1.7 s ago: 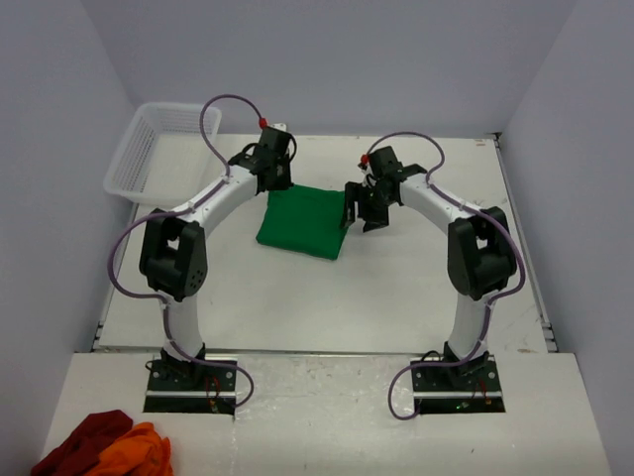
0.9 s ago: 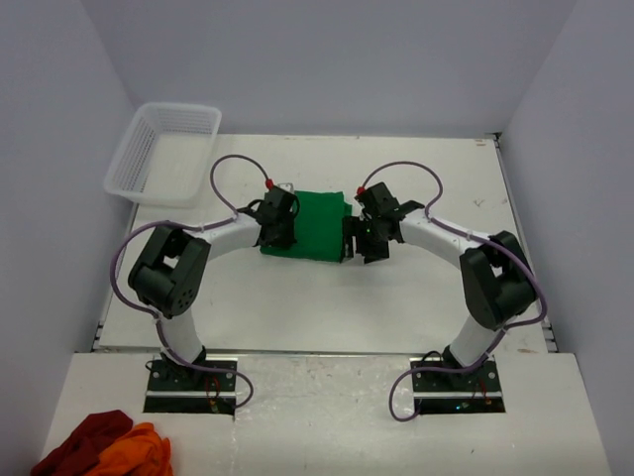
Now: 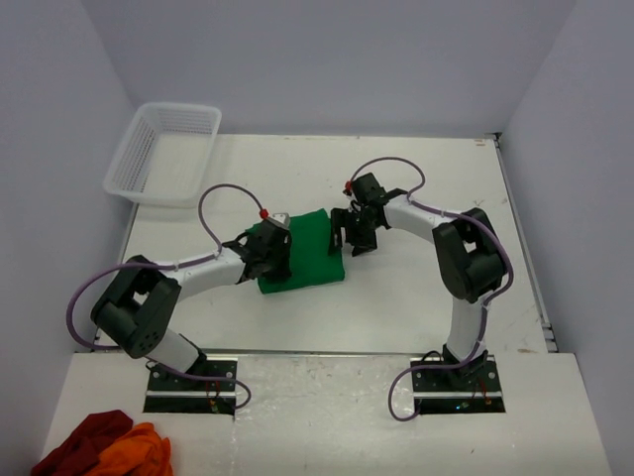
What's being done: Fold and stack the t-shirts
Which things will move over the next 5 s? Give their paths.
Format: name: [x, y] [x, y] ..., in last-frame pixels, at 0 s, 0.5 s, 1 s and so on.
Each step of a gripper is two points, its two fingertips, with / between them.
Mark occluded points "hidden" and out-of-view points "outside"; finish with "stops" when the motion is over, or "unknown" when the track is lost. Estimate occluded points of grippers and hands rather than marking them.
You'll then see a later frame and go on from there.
folded green t-shirt: [295, 252] [295, 253] [294, 254] [305, 246] [349, 223] [391, 204] [417, 193] [439, 185] [455, 179] [464, 176] [470, 178]
robot's left gripper: [290, 273]/[290, 273] [291, 274]/[291, 274] [290, 279]/[290, 279] [296, 251]/[296, 251] [296, 234]/[296, 234] [295, 248]/[295, 248] [294, 256]/[294, 256] [295, 260]/[295, 260] [294, 264]/[294, 264] stops
robot's right gripper: [330, 253]/[351, 254] [319, 254]/[336, 257] [323, 258]/[325, 258] [331, 250]/[331, 250] [382, 220]/[382, 220] [420, 196]/[420, 196] [459, 183]/[459, 183] [472, 185]/[472, 185] [487, 178]/[487, 178] [495, 170]/[495, 170] [485, 166]/[510, 173]

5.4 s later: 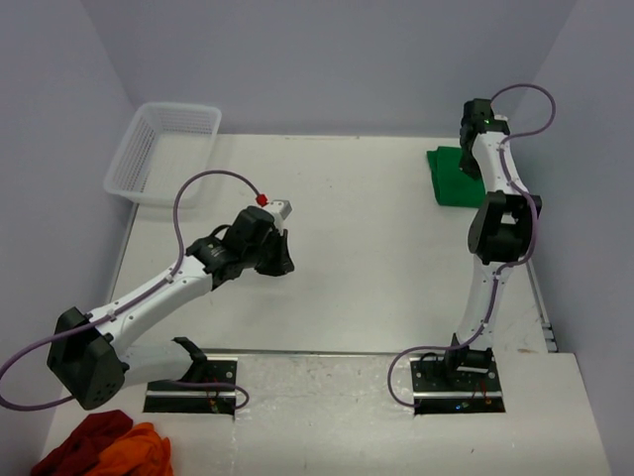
robot's right gripper: [478, 179]/[478, 179] [468, 206]/[468, 206] [471, 208]/[471, 208] [470, 204]/[470, 204] [467, 196]/[467, 196] [454, 193]/[454, 193] [449, 182]/[450, 183] [448, 182]/[448, 182] [456, 193]/[456, 193] [463, 190]/[463, 190] [444, 156]/[476, 164]

